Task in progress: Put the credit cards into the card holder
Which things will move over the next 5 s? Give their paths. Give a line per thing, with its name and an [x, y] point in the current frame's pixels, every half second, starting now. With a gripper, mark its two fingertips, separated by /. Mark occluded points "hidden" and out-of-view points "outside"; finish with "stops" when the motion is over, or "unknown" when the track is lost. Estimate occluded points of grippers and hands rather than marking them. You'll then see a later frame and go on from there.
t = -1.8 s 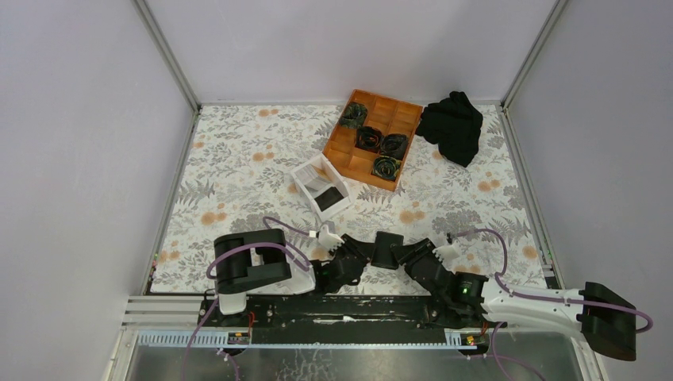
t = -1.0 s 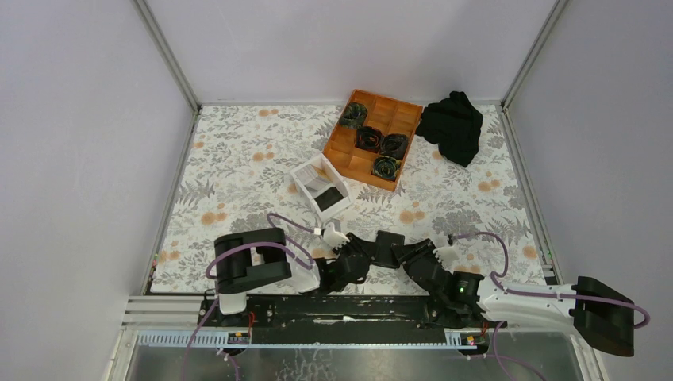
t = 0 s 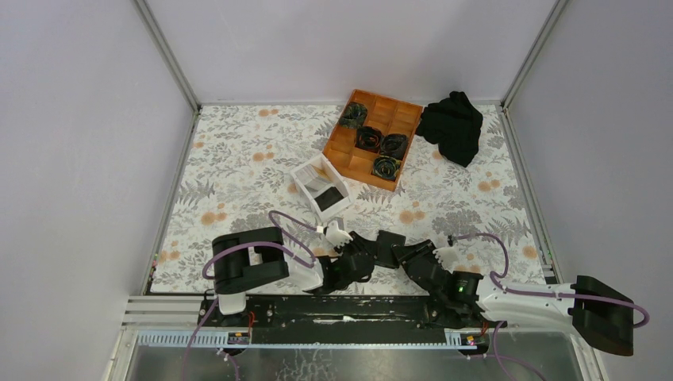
black card holder: [389, 249] [389, 249] [389, 248] [387, 247] [381, 245] [373, 243] stops
robot's left gripper: [372, 245]/[376, 243] [372, 244]/[376, 242] [372, 242]/[373, 241] [371, 241]/[372, 241] [363, 241]/[364, 240] [355, 241]/[356, 240] stops
robot's right gripper: [394, 249]/[398, 256] [392, 249]/[396, 256] [391, 250]/[397, 259] [392, 252]/[399, 261] [393, 253]/[400, 262] [396, 253]/[404, 262] [398, 248]/[406, 256] [389, 241]/[396, 249] [383, 238]/[390, 245] [378, 238]/[385, 245] [377, 239]/[384, 245]

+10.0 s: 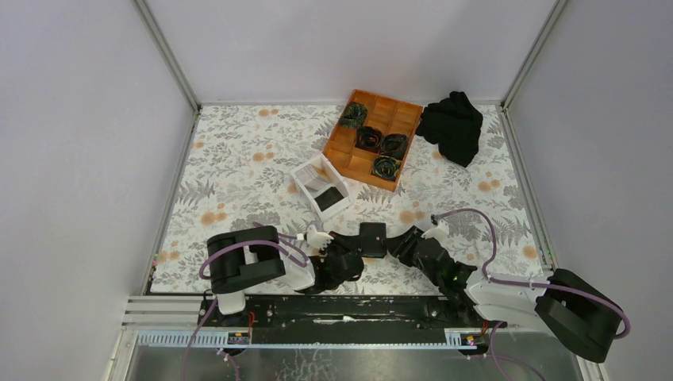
robot's right gripper: [385, 240]/[393, 244] [387, 237]/[395, 241] [393, 242]/[400, 246] [395, 240]/[402, 242] [398, 240]/[404, 241] [397, 239]/[402, 240] [397, 236]/[398, 237] [395, 236]/[395, 236] [383, 233]/[383, 233] [380, 236]/[380, 236] [378, 236]/[378, 236]

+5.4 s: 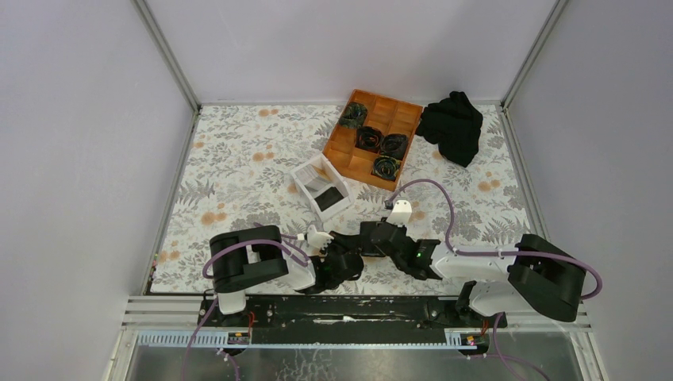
black card holder: [373, 239] [373, 239] [373, 238] [373, 238] [374, 238] [374, 238] [374, 238] [374, 238] [373, 237] [370, 236] [358, 235]
robot's left gripper: [355, 239]/[356, 237] [355, 239]/[356, 237] [355, 239]/[356, 237] [356, 238]/[357, 237] [356, 238]/[357, 237] [357, 238]/[358, 237] [357, 238]/[358, 237] [357, 238]/[358, 237] [357, 238]/[358, 237] [355, 238]/[356, 236] [342, 237]/[343, 236]
robot's right gripper: [377, 236]/[377, 236] [376, 236]/[376, 236] [377, 235]/[377, 235] [374, 235]/[376, 235] [374, 232]/[377, 232] [378, 229]/[381, 229] [380, 230]/[382, 230] [379, 230]/[381, 230] [380, 231]/[382, 231] [377, 230]/[378, 230] [364, 229]/[365, 229]

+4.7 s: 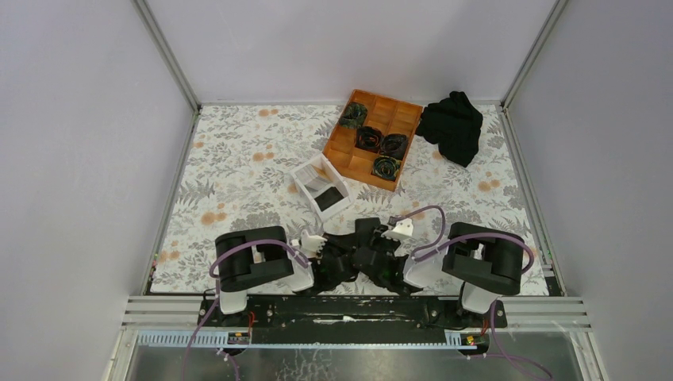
black card holder: [368, 236] [352, 235] [339, 235] [329, 236] [326, 240] [332, 243] [335, 246] stops
robot's left gripper: [353, 237]/[353, 236] [336, 237]/[336, 237] [324, 239]/[324, 239] [316, 240]/[317, 240] [302, 242]/[302, 241] [315, 244]/[315, 244] [322, 248]/[322, 248] stops
robot's right gripper: [374, 229]/[376, 230] [359, 229]/[360, 229] [347, 230]/[348, 230] [339, 231]/[340, 231] [332, 232]/[332, 232] [360, 246]/[360, 246] [387, 249]/[387, 249] [382, 242]/[385, 243] [365, 239]/[379, 238] [356, 244]/[368, 242] [356, 240]/[364, 239]

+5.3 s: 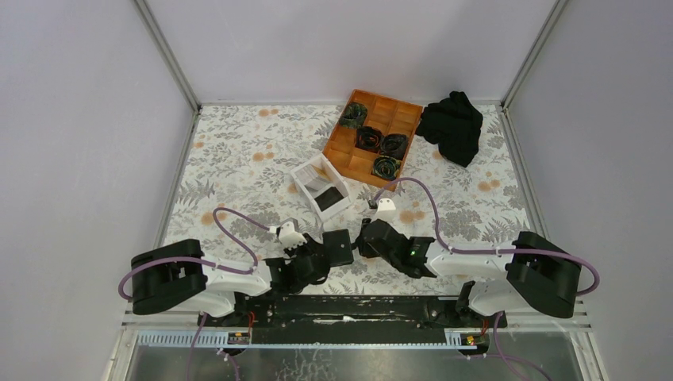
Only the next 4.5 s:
robot's right gripper: [357, 240]/[360, 240] [357, 239]/[357, 239] [351, 240]/[351, 240] [346, 241]/[346, 241] stops

